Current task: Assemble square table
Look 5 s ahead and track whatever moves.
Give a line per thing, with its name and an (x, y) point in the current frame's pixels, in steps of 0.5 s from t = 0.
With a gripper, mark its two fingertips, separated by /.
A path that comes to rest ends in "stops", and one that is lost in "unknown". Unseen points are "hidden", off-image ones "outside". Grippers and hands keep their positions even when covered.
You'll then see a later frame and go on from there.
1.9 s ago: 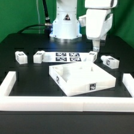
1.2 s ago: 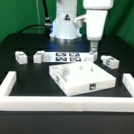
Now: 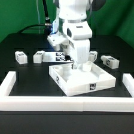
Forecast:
white square tabletop: (82, 78) (82, 78) (80, 78) (90, 81) (101, 85) (105, 87) stops
gripper: (74, 68)/(67, 61) (72, 70)/(69, 65) (71, 68)/(70, 67) (74, 69)/(73, 68) (97, 74)/(96, 74) (98, 77)/(98, 76) (99, 79)/(97, 74) (100, 82)/(96, 72) (100, 71)/(99, 62) (118, 57)/(125, 52) (116, 59)/(128, 55)

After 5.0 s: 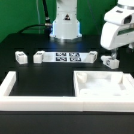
white table leg: (111, 62) (111, 62) (111, 62) (111, 62) (110, 62) (110, 62) (109, 59) (108, 46) (113, 48) (115, 44) (126, 55)
gripper: (116, 59)/(128, 55) (117, 63)/(129, 58) (112, 58)/(124, 54) (110, 62)/(122, 57) (107, 64)/(119, 60) (110, 63)/(116, 61) (110, 62)/(116, 59) (108, 47)/(114, 45) (112, 44)/(119, 41) (111, 41)/(119, 39) (124, 49)/(133, 47)

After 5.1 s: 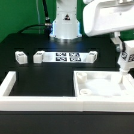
white table leg: (128, 57) (125, 61) (126, 66) (128, 72) (130, 77) (130, 80) (130, 81) stops
gripper: (123, 50)/(133, 48) (119, 55)/(128, 54) (119, 61)/(129, 60) (126, 66)/outside (127, 71)/outside (125, 74)/outside (125, 74)/outside (119, 75)/outside (120, 75)/outside (122, 73)/outside (121, 75)/outside

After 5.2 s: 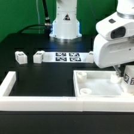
gripper: (123, 76)/outside (127, 74)/outside (120, 75)/(131, 76) (129, 74)/outside (119, 73)/outside (117, 79)/outside (121, 79)/outside (123, 78)/outside (129, 77)/outside (122, 75)/outside (119, 77)/outside

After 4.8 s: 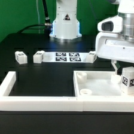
gripper: (121, 76)/outside (122, 81)/outside (126, 80)/outside (126, 79)/outside (126, 78)/(133, 82) (118, 77)/outside (119, 79)/outside (125, 80)/outside (124, 79)/outside (127, 79)/outside (125, 79)/outside

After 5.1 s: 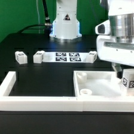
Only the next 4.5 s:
white square tabletop: (105, 87) (105, 87) (105, 87) (105, 87) (105, 85) (102, 84) (104, 84) stops
white table leg: (129, 83) (129, 83) (129, 83) (130, 84) (129, 82) (125, 81) (127, 80) stops
gripper: (122, 79)/outside (119, 80)/outside (124, 80)/outside (125, 79)/outside (128, 76)/(133, 81) (127, 77)/(129, 82) (126, 75)/(130, 86) (127, 58)/outside (127, 57)/outside (127, 50)/outside

